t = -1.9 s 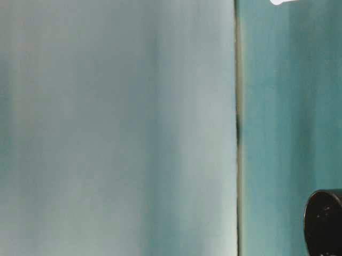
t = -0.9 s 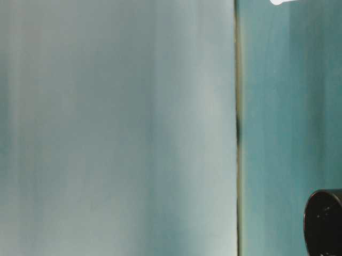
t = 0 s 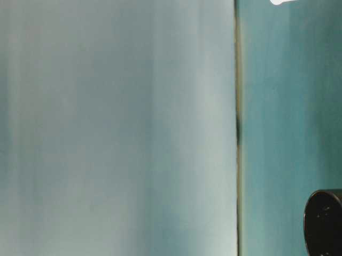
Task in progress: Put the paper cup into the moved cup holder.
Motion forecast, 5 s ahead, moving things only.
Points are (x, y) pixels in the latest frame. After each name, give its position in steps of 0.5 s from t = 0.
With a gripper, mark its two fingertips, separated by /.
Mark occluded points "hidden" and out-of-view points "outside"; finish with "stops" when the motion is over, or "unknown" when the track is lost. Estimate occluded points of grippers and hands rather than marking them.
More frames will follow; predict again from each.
black metal cup holder with handle: (336, 228) (336, 228) (336, 228) (336, 228) (336, 228) (336, 228) (335, 226) (334, 223) (318, 195) (278, 132) (305, 110)
right gripper: outside outside outside outside outside outside outside outside outside (288, 181)/(278, 177) (316, 157)/(305, 154)

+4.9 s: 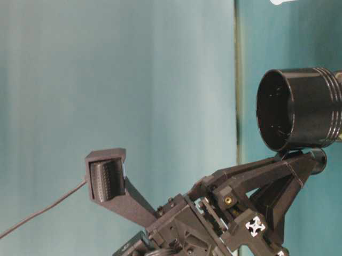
black metal cup holder with handle: (305, 110) (310, 111) (316, 111) (321, 112) stops
white paper cup: (284, 1) (284, 1) (284, 1) (284, 1) (284, 1) (284, 1) (284, 1) (284, 1) (285, 1) (285, 3) (262, 38)
right gripper: (315, 157)/(305, 154) (324, 159)/(307, 154) (334, 160)/(309, 154) (339, 167)/(308, 159) (321, 195)/(290, 181) (303, 222)/(272, 204) (297, 236)/(268, 216) (298, 244)/(269, 224) (298, 247)/(270, 227) stops

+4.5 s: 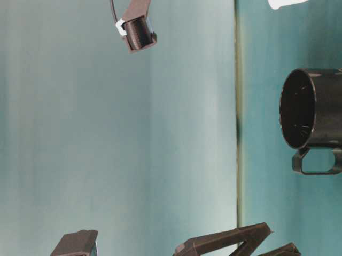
white paper cup: (285, 2) (262, 37) (239, 71) (226, 100) (256, 104) (285, 108) (294, 107) (298, 108) stops
left gripper: outside outside outside (205, 91)/(203, 90) (237, 96)/(234, 95) (270, 100)/(265, 99) (281, 99)/(276, 98) (283, 104)/(276, 96) (268, 110)/(257, 95) (220, 88)/(218, 74) (184, 52)/(191, 43)
right gripper: (298, 248)/(269, 228) (298, 248)/(269, 228) (298, 248)/(269, 228) (298, 248)/(269, 228) (298, 248)/(269, 228) (298, 248)/(269, 228) (298, 248)/(269, 228) (298, 248)/(269, 228) (296, 248)/(268, 227) (285, 253)/(257, 239) (262, 255)/(236, 252)

